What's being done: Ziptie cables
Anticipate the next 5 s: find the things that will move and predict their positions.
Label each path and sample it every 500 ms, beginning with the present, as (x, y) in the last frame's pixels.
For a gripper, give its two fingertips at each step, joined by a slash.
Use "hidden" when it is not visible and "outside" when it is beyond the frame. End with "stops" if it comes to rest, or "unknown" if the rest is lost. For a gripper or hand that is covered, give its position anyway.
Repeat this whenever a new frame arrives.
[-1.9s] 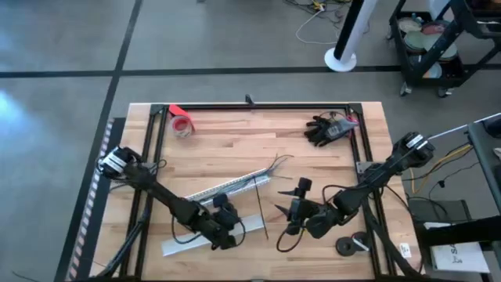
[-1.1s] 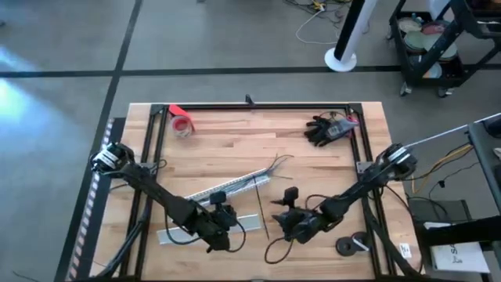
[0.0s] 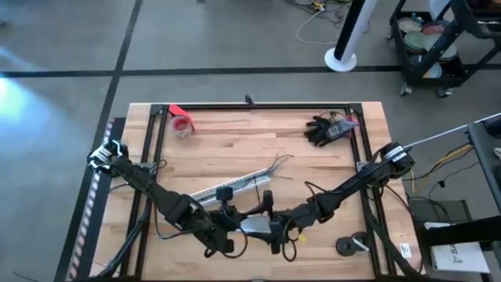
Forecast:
white duct cover: (227, 225) (228, 225) (234, 217) (241, 209) (242, 208) (242, 208) (238, 208) (212, 203) (203, 198) stops
left gripper: (229, 217)/(230, 232) (229, 216)/(230, 232) (233, 209)/(233, 224) (236, 201)/(237, 217) (239, 200)/(239, 216) (240, 200)/(242, 217) (241, 199)/(243, 217) (240, 193)/(247, 212) (249, 190)/(254, 208) (254, 188)/(256, 206) (254, 187)/(256, 206)
right gripper: (241, 215)/(247, 233) (241, 216)/(246, 233) (248, 211)/(252, 227) (255, 205)/(258, 221) (261, 200)/(263, 219) (265, 194)/(268, 218) (273, 188)/(276, 215) (272, 186)/(274, 214) (258, 181)/(260, 211) (250, 178)/(252, 206) (246, 180)/(248, 206)

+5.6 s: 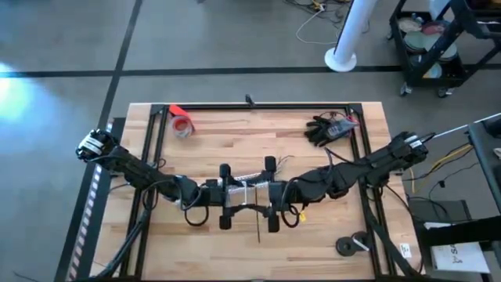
white duct cover: (207, 195) (209, 195) (280, 189) (286, 186) (291, 184) (297, 185) (302, 190) (310, 197) stops
white slotted cable duct with wires: (222, 187) (222, 187) (222, 187) (222, 188) (222, 188) (222, 188) (222, 191) (221, 197) (220, 202) (217, 203) (215, 204)
black zip tie: (257, 209) (257, 209) (257, 209) (257, 209) (257, 209) (257, 210) (256, 213) (252, 224) (249, 232) stops
left gripper: (254, 186)/(255, 205) (253, 186)/(254, 205) (237, 177)/(240, 195) (239, 177)/(242, 194) (241, 177)/(244, 194) (240, 178)/(242, 194) (239, 182)/(241, 197) (238, 189)/(239, 203) (236, 195)/(236, 209) (234, 195)/(234, 210) (233, 193)/(233, 211)
right gripper: (242, 182)/(243, 205) (242, 182)/(243, 205) (258, 177)/(259, 199) (261, 175)/(262, 194) (265, 172)/(265, 190) (269, 172)/(268, 188) (271, 178)/(270, 193) (274, 187)/(274, 201) stops

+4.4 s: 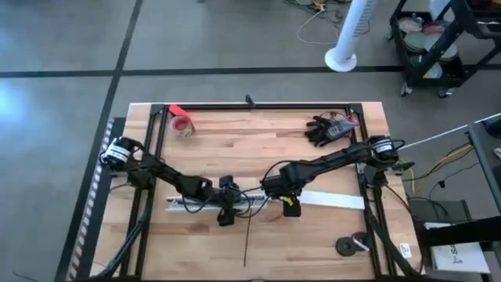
white duct cover: (315, 198) (314, 199) (305, 199) (295, 201) (290, 201) (288, 201) (288, 201) (288, 200) (288, 200) (288, 199) (292, 200)
left gripper: (234, 196)/(234, 210) (233, 194)/(233, 211) (246, 190)/(244, 211) (256, 190)/(256, 211) (259, 188)/(258, 211) (259, 188)/(258, 211) (259, 189)/(259, 207) stops
right gripper: (274, 188)/(272, 202) (273, 188)/(271, 202) (269, 189)/(267, 203) (265, 193)/(264, 207) (263, 193)/(262, 207) (262, 193)/(261, 207) (262, 193)/(261, 207) (260, 192)/(259, 206) stops

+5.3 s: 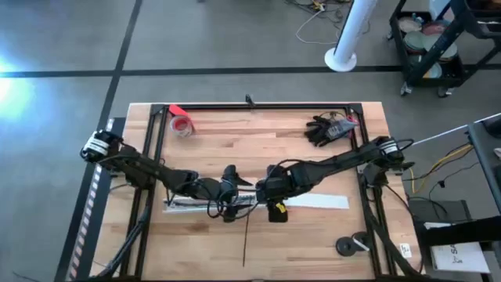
white duct cover: (299, 201) (301, 199) (302, 197) (304, 195) (315, 189) (321, 193) (320, 196) (319, 198) stops
left gripper: (254, 185)/(252, 206) (251, 188)/(250, 207) (248, 192)/(248, 209) (246, 195)/(247, 210) (245, 195)/(247, 210) (243, 197)/(244, 211) (241, 198)/(243, 212) stops
right gripper: (261, 192)/(261, 206) (262, 189)/(261, 203) (263, 187)/(261, 201) (263, 184)/(261, 198) (270, 185)/(271, 198) (275, 189)/(276, 203) (275, 191)/(276, 204) stops

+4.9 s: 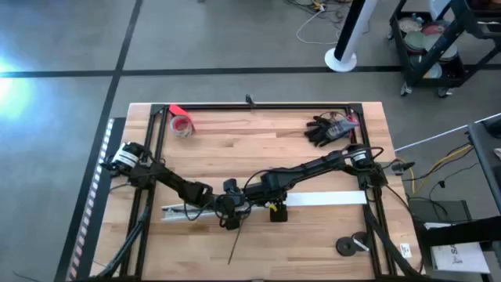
white duct cover: (316, 198) (316, 197) (316, 197) (316, 199) (316, 201) (315, 204) (316, 203) (313, 200) (299, 200) (295, 199) (294, 198)
right gripper: (273, 193)/(274, 206) (274, 193)/(275, 206) (274, 194)/(276, 207) (274, 195)/(275, 208) (274, 196)/(274, 209) (272, 197)/(272, 210) (272, 195)/(271, 208) (272, 191)/(271, 205) (260, 192)/(260, 206) (257, 193)/(257, 207) (256, 194)/(257, 208)

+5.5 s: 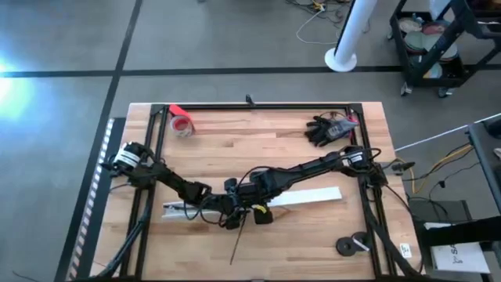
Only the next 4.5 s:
white duct cover: (292, 197) (290, 194) (291, 194) (297, 215) (297, 218) (297, 218) (297, 218) (297, 218) (300, 203) (296, 199)
right gripper: (254, 195)/(256, 208) (254, 196)/(257, 209) (254, 194)/(256, 208) (254, 193)/(255, 213) (257, 197)/(258, 219) (273, 203)/(270, 224) (274, 205)/(271, 222) (275, 207)/(272, 221) (270, 198)/(271, 211) (266, 195)/(267, 209)

